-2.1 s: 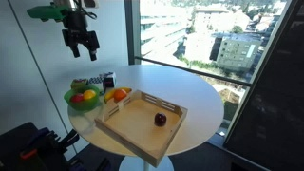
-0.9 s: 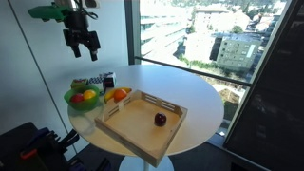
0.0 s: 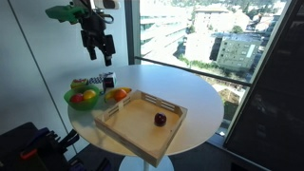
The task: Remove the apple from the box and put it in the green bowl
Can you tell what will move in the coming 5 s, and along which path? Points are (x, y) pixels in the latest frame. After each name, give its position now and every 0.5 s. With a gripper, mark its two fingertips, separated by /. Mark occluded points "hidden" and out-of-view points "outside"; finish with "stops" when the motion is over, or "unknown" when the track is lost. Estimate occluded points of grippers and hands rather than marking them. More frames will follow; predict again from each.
gripper: (108, 66)/(94, 61) (117, 77)/(104, 69) (126, 87)/(114, 78) (134, 92)/(122, 83) (134, 92)/(122, 83) (134, 96)/(122, 87) (140, 103)/(129, 93) (150, 106)/(139, 96) (154, 110)/(143, 100) (157, 114)/(146, 104) (161, 118)/(150, 107)

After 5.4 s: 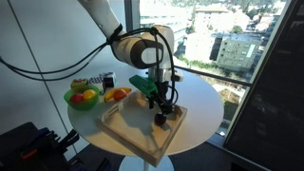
dark red apple: (160, 119) (160, 119) (160, 119) (160, 118) (159, 116) (157, 111) (152, 102) (145, 93) (137, 87) (134, 86) (133, 86)
gripper: (163, 119)/(152, 109) (165, 120)/(154, 110) (166, 121)/(154, 111) (164, 120)/(157, 114) (163, 120)/(156, 114) (162, 114)/(155, 108) (157, 104)/(149, 99) (149, 95)/(142, 90) (141, 89)/(133, 84) (138, 87)/(130, 83) (138, 88)/(130, 84)

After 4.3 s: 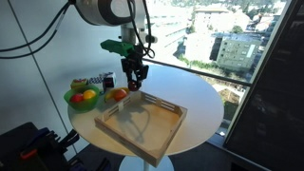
dark red apple: (134, 85) (134, 86) (133, 85) (131, 82) (124, 76) (115, 75) (106, 75) (98, 78) (97, 78) stops
gripper: (138, 87)/(130, 83) (138, 88)/(130, 84) (138, 88)/(130, 84) (136, 85)/(128, 81) (129, 76)/(121, 73) (119, 75)/(110, 73) (111, 75)/(102, 73) (104, 79)/(94, 77) stops

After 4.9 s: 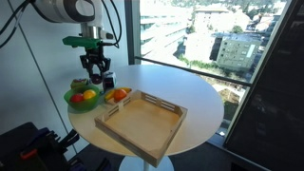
dark red apple: (96, 79) (92, 76) (87, 77) (82, 80) (81, 83) (81, 87) (82, 90) stops
gripper: (102, 80)/(92, 78) (98, 76)/(88, 75) (92, 76)/(82, 75) (88, 80)/(77, 79) (86, 83)/(76, 82) (87, 85)/(75, 84) (88, 83)/(71, 81) (87, 80)/(70, 77) (88, 73)/(73, 69) (89, 64)/(74, 62) (89, 55)/(75, 53)

